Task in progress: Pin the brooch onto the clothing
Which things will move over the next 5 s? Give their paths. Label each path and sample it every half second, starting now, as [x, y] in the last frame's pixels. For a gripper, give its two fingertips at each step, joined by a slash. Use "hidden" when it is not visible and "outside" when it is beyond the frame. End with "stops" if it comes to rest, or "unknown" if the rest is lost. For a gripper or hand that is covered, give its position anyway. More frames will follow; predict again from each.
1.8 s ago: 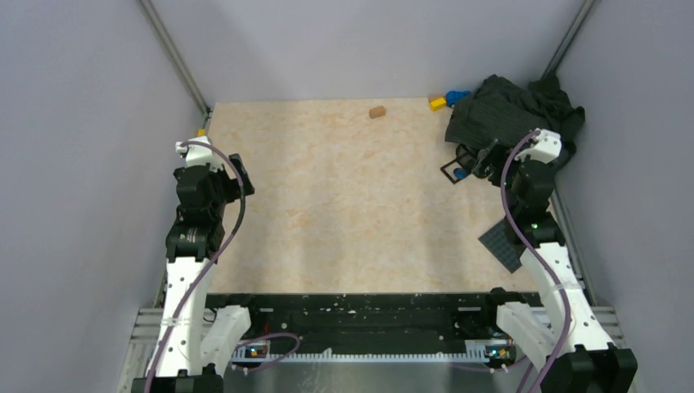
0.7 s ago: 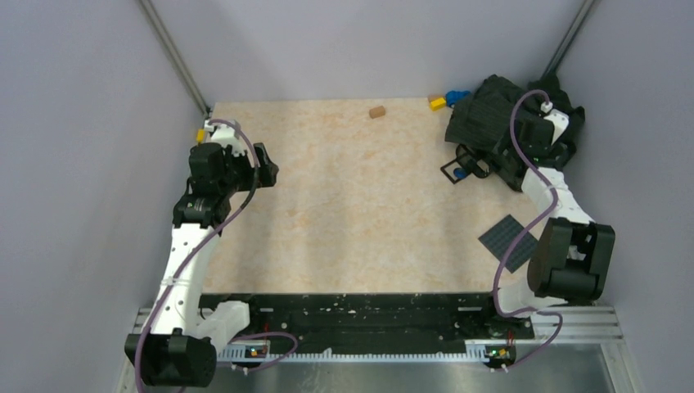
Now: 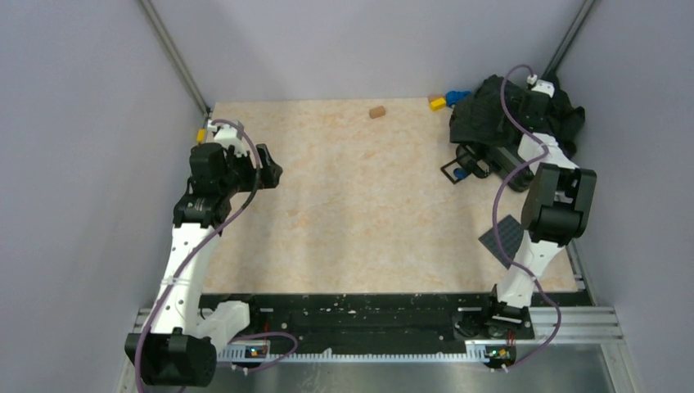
dark button-up shirt: [515, 114] [526, 83] [511, 49] [430, 105] [367, 172] [346, 203] [347, 203] [344, 201] [332, 142] [346, 158] [356, 179]
robot's left gripper: [250, 170]/[280, 168] [250, 170]/[280, 168] [247, 167]/[277, 165] [239, 166]/[271, 164] [235, 168]/[267, 164] [249, 168]/[278, 165] [303, 199]/[331, 199] [308, 206]/[308, 206] [239, 115]/[240, 115] [248, 122]/[248, 122] [249, 163]/[272, 153]
robot's right gripper: [507, 125]/[521, 129] [528, 58]/[528, 58] outside outside [335, 124]/[336, 124] [332, 192]/[361, 177] [413, 192]/[440, 195] [418, 202]/[418, 202] [446, 84]/[446, 84] [466, 75]/[466, 75] [392, 107]/[401, 107]

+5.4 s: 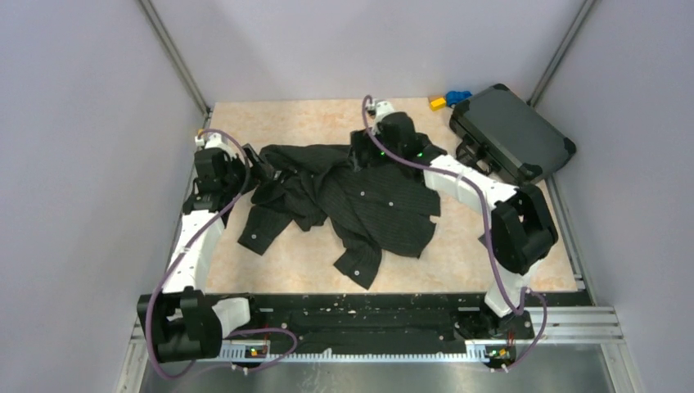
dark button-up shirt: [351, 196] [351, 196] [351, 196] [351, 196] [350, 196] [350, 196] [350, 196] [350, 196] [348, 185] [349, 166] [352, 159]
robot's left gripper: [247, 180]/[270, 168] [250, 200]/[269, 186] [261, 197]/[262, 195] [234, 173]/[234, 173] [242, 192]/[255, 182] [249, 199]/[260, 190] [247, 208]/[259, 198] [254, 197]/[256, 196] [244, 164]/[244, 164] [225, 136]/[225, 136] [220, 146]/[241, 128]
robot's right gripper: [348, 160]/[372, 152] [329, 218]/[345, 207] [333, 218]/[343, 210] [336, 204]/[339, 202] [331, 197]/[336, 194] [330, 216]/[343, 206] [331, 215]/[345, 205] [341, 212]/[341, 212] [360, 173]/[360, 173] [408, 74]/[408, 74] [402, 92]/[429, 89]

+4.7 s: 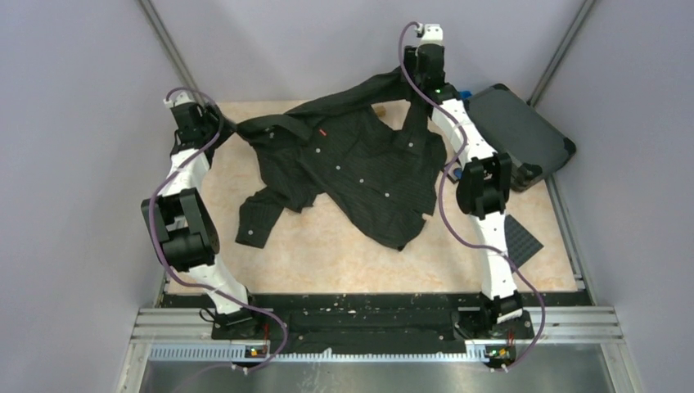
dark button-up shirt: [351, 158] [352, 160] [353, 161] [354, 163] [354, 162] [354, 161] [350, 166] [340, 191] [337, 207] stops
robot's left gripper: [221, 134]/[233, 123] [237, 166]/[258, 149] [241, 221]/[262, 201] [243, 239]/[260, 220] [248, 234]/[253, 226] [232, 233]/[232, 233] [184, 224]/[184, 224] [134, 217]/[134, 217] [138, 215]/[160, 187] [231, 214]/[253, 198] [224, 220]/[235, 206]
robot's right gripper: [408, 67]/[425, 67] [397, 109]/[424, 105] [361, 163]/[386, 156] [362, 183]/[384, 176] [347, 222]/[363, 212] [354, 233]/[366, 226] [360, 225]/[360, 225] [337, 256]/[337, 256] [334, 257]/[347, 239] [358, 194]/[377, 184] [371, 175]/[386, 170]

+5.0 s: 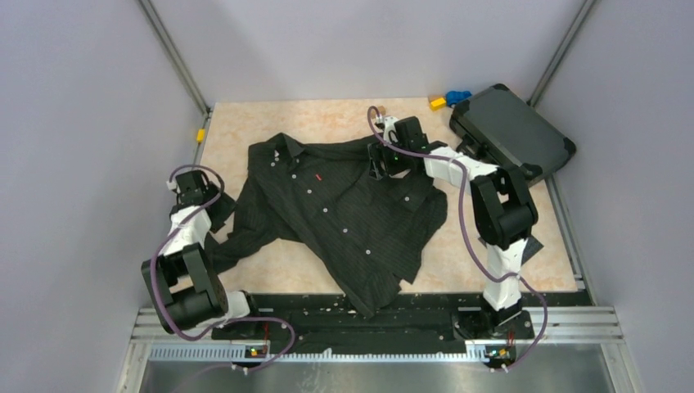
dark button-up shirt: [336, 208] [337, 207] [340, 200] [340, 196] [339, 195] [339, 195] [339, 195] [337, 196] [328, 197] stops
robot's left gripper: [225, 221]/[236, 207] [236, 219]/[247, 208] [235, 211]/[235, 211] [227, 208]/[237, 200] [242, 215]/[260, 202] [257, 241]/[274, 223] [255, 233]/[265, 221] [253, 227]/[253, 227] [240, 235]/[240, 235] stops
robot's right gripper: [370, 174]/[385, 169] [378, 174]/[378, 174] [388, 163]/[388, 163] [382, 151]/[397, 147] [365, 165]/[385, 155] [340, 248]/[356, 232] [342, 263]/[356, 248] [355, 253]/[355, 253] [359, 229]/[363, 227] [376, 229]/[396, 215] [354, 260]/[365, 245]

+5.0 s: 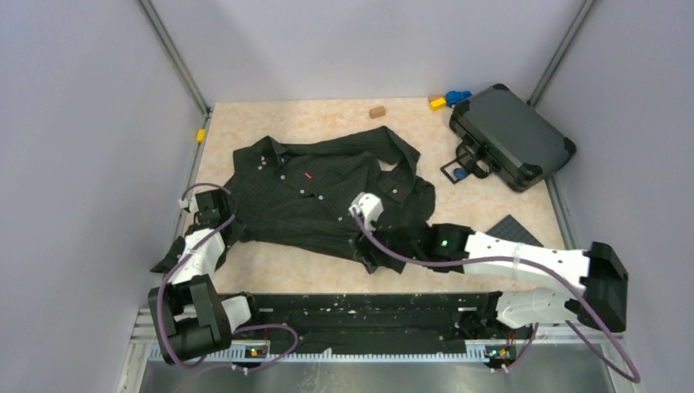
dark button-up shirt: [325, 198] [325, 199] [325, 200] [325, 200] [325, 200] [325, 201] [327, 216] [327, 223] stops
robot's left gripper: [236, 233]/[236, 233] [236, 233]/[236, 233] [237, 233]/[237, 233] [237, 233]/[237, 233] [237, 233]/[237, 233] [237, 233]/[237, 233] [236, 228]/[236, 228] [221, 226]/[232, 214] [247, 215]/[263, 205] [257, 213]/[272, 203] [259, 190]/[274, 181]
robot's right gripper: [356, 255]/[369, 239] [355, 276]/[361, 266] [364, 271]/[368, 264] [370, 269]/[376, 260] [375, 270]/[378, 265] [374, 273]/[374, 273] [354, 317]/[354, 317] [345, 315]/[357, 292] [391, 213]/[417, 205] [415, 192]/[415, 192] [433, 89]/[433, 89]

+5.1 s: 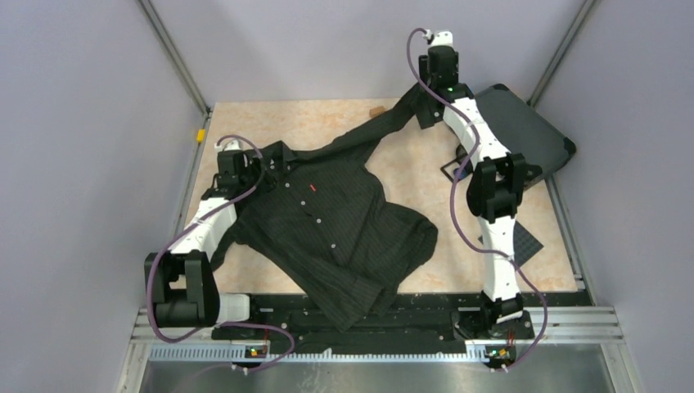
dark button-up shirt: [327, 221] [327, 223] [327, 223] [327, 222] [334, 199] [332, 189] stops
robot's left gripper: [261, 189]/[276, 180] [266, 186]/[280, 177] [267, 204]/[281, 194] [268, 207]/[281, 197] [274, 188]/[285, 179] [284, 165]/[301, 157] [343, 211]/[360, 217] [367, 251]/[382, 262] [370, 255]/[382, 262] [374, 259]/[376, 260] [374, 264]/[374, 264]
robot's right gripper: [429, 79]/[446, 78] [414, 129]/[437, 125] [379, 199]/[396, 193] [376, 200]/[381, 198] [386, 164]/[386, 164] [388, 154]/[408, 150] [405, 180]/[425, 177] [407, 180]/[428, 177] [408, 181]/[429, 177] [404, 180]/[422, 177] [413, 178]/[413, 178]

